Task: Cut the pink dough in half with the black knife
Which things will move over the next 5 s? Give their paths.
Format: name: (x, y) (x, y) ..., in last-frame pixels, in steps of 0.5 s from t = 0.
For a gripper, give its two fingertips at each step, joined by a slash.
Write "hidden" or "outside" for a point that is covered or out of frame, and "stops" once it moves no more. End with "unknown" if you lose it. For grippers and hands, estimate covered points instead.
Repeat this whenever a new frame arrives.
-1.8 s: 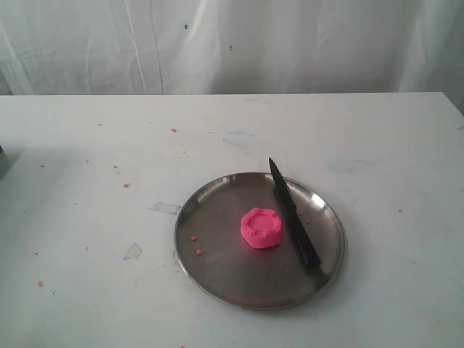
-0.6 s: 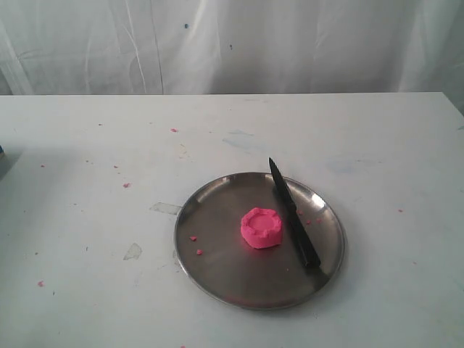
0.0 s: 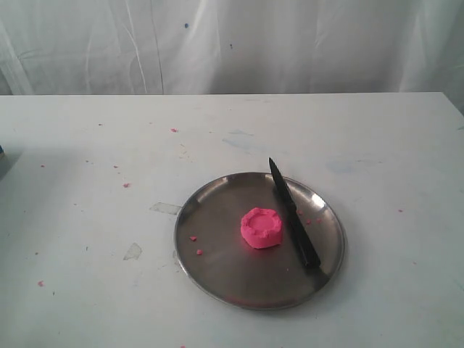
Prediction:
right gripper: outside outside (420, 298)/(447, 287) (398, 252)/(423, 237) (380, 196)/(401, 164) (360, 176)/(382, 134) (315, 202)/(349, 194) (276, 217)/(314, 214) (271, 232)/(308, 230) (272, 242)/(307, 238) (271, 243)/(299, 237)

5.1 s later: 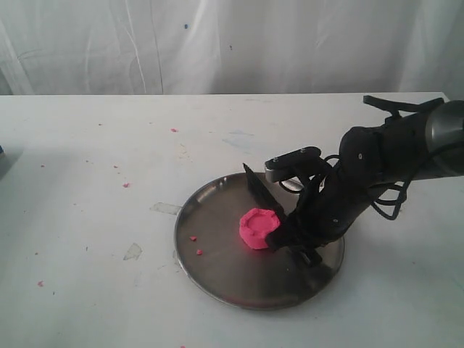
black knife: (283, 215) (299, 234) (314, 260) (313, 260) (312, 260) (313, 257) (313, 257) (307, 261) (315, 252) (337, 229) (359, 206)
pink dough: (260, 228) (260, 231) (259, 237) (259, 237) (259, 237) (259, 237) (259, 237) (245, 247) (240, 252) stops
right gripper: (270, 243)/(297, 236) (293, 244)/(316, 255) (312, 271)/(338, 287) (308, 297)/(340, 289) (295, 335)/(339, 309) (307, 347)/(347, 333) (305, 346)/(349, 321) (311, 344)/(339, 323) (320, 322)/(342, 309) (335, 275)/(356, 277) (349, 228)/(370, 245)

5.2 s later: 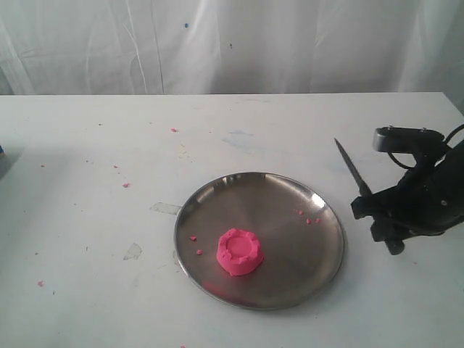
black knife: (368, 197) (303, 219) (265, 229) (266, 222) (266, 215) (266, 210) (265, 203) (274, 209) (285, 222) (278, 228) (270, 235)
left gripper: outside outside outside outside outside outside outside (74, 292)/(117, 180) (148, 289)/(197, 214) (170, 264)/(212, 195) (191, 240)/(226, 177)
right gripper: (355, 210)/(376, 232) (314, 252)/(332, 258) (291, 276)/(308, 272) (297, 272)/(314, 266) (298, 268)/(314, 260) (296, 262)/(311, 254) (293, 256)/(308, 248) (302, 265)/(318, 256) (314, 281)/(330, 269) (306, 288)/(322, 275) (297, 295)/(314, 280)

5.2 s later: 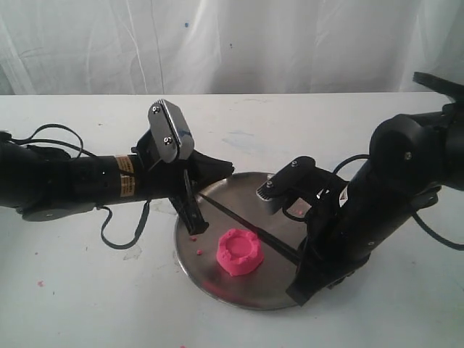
black knife: (268, 238) (270, 243) (268, 248) (268, 250) (266, 254) (266, 256) stops
left gripper: (199, 230)/(232, 169) (205, 230)/(236, 172) (202, 247)/(234, 192) (195, 254)/(231, 201) (194, 260)/(229, 210) (192, 261)/(226, 212) (191, 260)/(224, 212) (191, 261)/(225, 214) (191, 262)/(226, 214) (197, 249)/(231, 196) (193, 257)/(229, 207)
right gripper: (294, 298)/(311, 283) (299, 303)/(316, 288) (299, 307)/(316, 291) (295, 308)/(313, 292) (291, 308)/(309, 293) (290, 310)/(308, 295) (290, 311)/(307, 296) (290, 311)/(307, 296) (288, 309)/(306, 295) stops

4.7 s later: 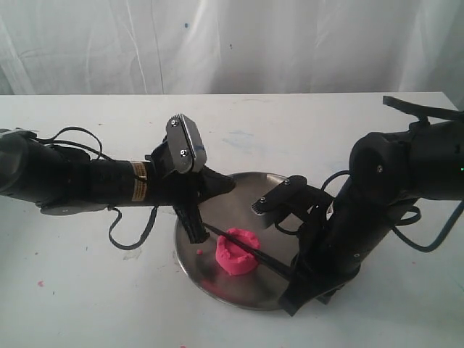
left gripper: (201, 239)/(234, 184) (188, 268)/(226, 222) (180, 265)/(210, 219) (188, 262)/(216, 216) (191, 261)/(218, 216) stops

